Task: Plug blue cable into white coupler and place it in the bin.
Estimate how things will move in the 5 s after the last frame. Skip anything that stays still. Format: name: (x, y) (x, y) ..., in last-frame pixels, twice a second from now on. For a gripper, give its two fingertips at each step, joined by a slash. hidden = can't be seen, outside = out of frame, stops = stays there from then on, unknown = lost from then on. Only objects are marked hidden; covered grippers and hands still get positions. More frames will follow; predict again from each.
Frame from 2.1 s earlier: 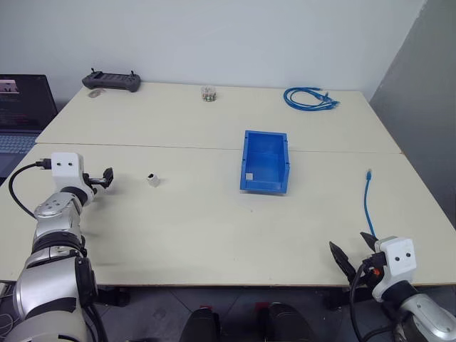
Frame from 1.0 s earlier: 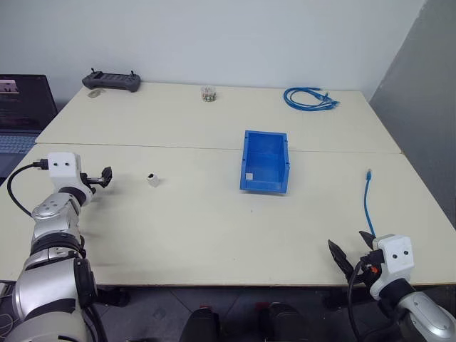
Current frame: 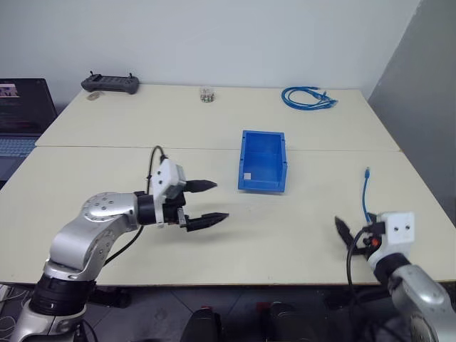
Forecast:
short blue cable: (368, 209) (368, 209) (367, 209) (363, 206) (366, 204) (345, 196) (285, 212) (273, 217) (273, 221) (274, 225) (279, 217)
white coupler: (153, 180) hidden hidden hidden hidden (143, 184) (150, 181) stops
left gripper: (217, 185)/(229, 214) (241, 184)/(248, 218) (256, 177)/(262, 212) (256, 172)/(262, 207) (258, 171)/(264, 205) (222, 198)/(232, 232) (183, 235)/(206, 259) (178, 234)/(202, 257) (195, 230)/(211, 250) (215, 235)/(223, 247) (234, 232)/(234, 238)
right gripper: (335, 217)/(366, 212) (350, 192)/(378, 191) (357, 178)/(379, 179) (351, 175)/(370, 176) (348, 177)/(354, 176) (313, 192)/(315, 190) (257, 221)/(257, 218) (258, 237)/(258, 219) (272, 244)/(273, 217) (279, 243)/(285, 217) (284, 243)/(292, 220)

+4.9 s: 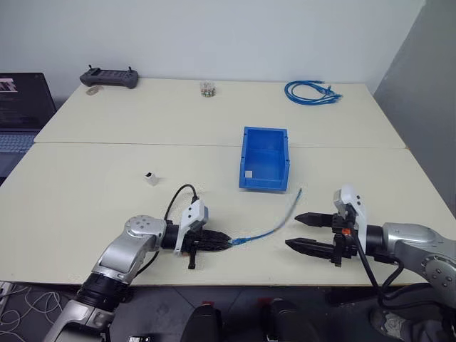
short blue cable: (275, 228) (293, 174) (304, 175) (302, 186) (301, 184) (302, 179) (305, 174) (309, 169) (312, 166) (313, 166) (303, 167)
left gripper: (232, 239)/(232, 245) (242, 204)/(242, 207) (254, 201)/(254, 204) (255, 209)/(255, 212) (255, 209)/(255, 212) (248, 217)/(252, 225) (174, 185)/(200, 189) (147, 182)/(174, 174) (147, 183)/(165, 175) (149, 182)/(163, 176) (185, 194)/(196, 196)
right gripper: (285, 242)/(294, 217) (279, 250)/(285, 231) (264, 229)/(268, 219) (252, 207)/(254, 202) (254, 207)/(256, 204) (255, 202)/(256, 200) (258, 196)/(259, 194) (262, 192)/(263, 190) (265, 189)/(266, 187) (266, 189)/(266, 187) (259, 201)/(260, 198)

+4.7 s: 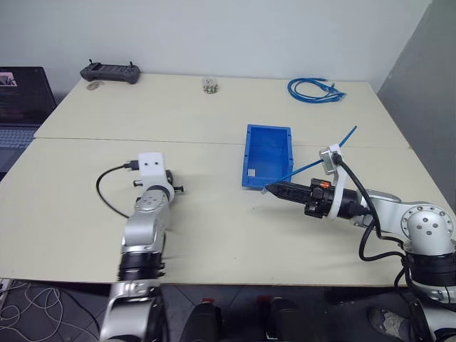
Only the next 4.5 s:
short blue cable: (313, 164) (295, 170) (280, 175) (277, 177) (275, 179) (270, 179) (266, 180) (261, 181) (275, 157) (302, 107)
white coupler: hidden hidden (246, 234) (246, 234) (246, 235) (245, 235) (245, 237) (244, 238) (247, 210) (256, 148)
left gripper: (155, 176)/(167, 172) (206, 205)/(215, 212) (246, 229)/(252, 244) (246, 229)/(252, 244) (246, 229)/(251, 244) (245, 230)/(250, 245) (245, 230)/(250, 246) (245, 231)/(250, 248) (234, 209)/(244, 231) (204, 159)/(230, 177)
right gripper: (265, 187)/(266, 185) (255, 210)/(256, 206) (247, 229)/(248, 222) (246, 231)/(247, 225) (245, 235)/(246, 228) (243, 234)/(244, 227) (243, 235)/(244, 228) (242, 236)/(244, 228) (247, 206)/(248, 201) (259, 142)/(260, 139)

